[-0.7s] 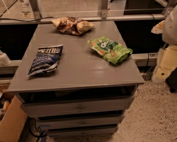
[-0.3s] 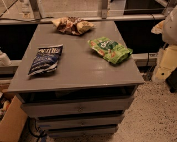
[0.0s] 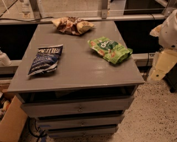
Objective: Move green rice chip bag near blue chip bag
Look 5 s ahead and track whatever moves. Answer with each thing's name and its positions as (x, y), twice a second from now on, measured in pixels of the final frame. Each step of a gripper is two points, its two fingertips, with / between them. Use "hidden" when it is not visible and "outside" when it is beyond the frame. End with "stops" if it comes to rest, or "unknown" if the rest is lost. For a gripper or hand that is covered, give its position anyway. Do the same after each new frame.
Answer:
green rice chip bag: (110, 50) (110, 50) (110, 50) (110, 50) (110, 50) (110, 50) (109, 49) (105, 49) (100, 47) (94, 45) (81, 42)
robot gripper: (151, 81)/(151, 34) (139, 74)/(146, 35) (128, 68)/(141, 34) (120, 64)/(135, 35) (114, 64)/(128, 38) (109, 63)/(121, 43) (107, 60)/(113, 50) (105, 58)/(110, 50) (102, 55)/(106, 47) (97, 52)/(101, 44) (85, 50)/(89, 42)

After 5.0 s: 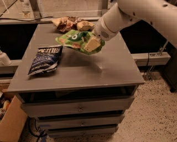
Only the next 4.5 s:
green rice chip bag: (81, 42) (69, 44) (58, 46) (48, 48) (42, 49) (42, 51) (48, 52) (52, 54) stops
blue chip bag: (46, 60) (46, 60) (44, 61) (39, 63) (34, 65) (32, 66) stops
robot gripper: (85, 50)/(89, 42) (74, 52)/(79, 43) (64, 55)/(69, 46) (54, 57)/(59, 48) (49, 58)/(54, 50) (49, 60)/(54, 49) (54, 65)/(60, 45) (57, 69)/(66, 40) (65, 68)/(75, 38) (72, 66)/(84, 37)

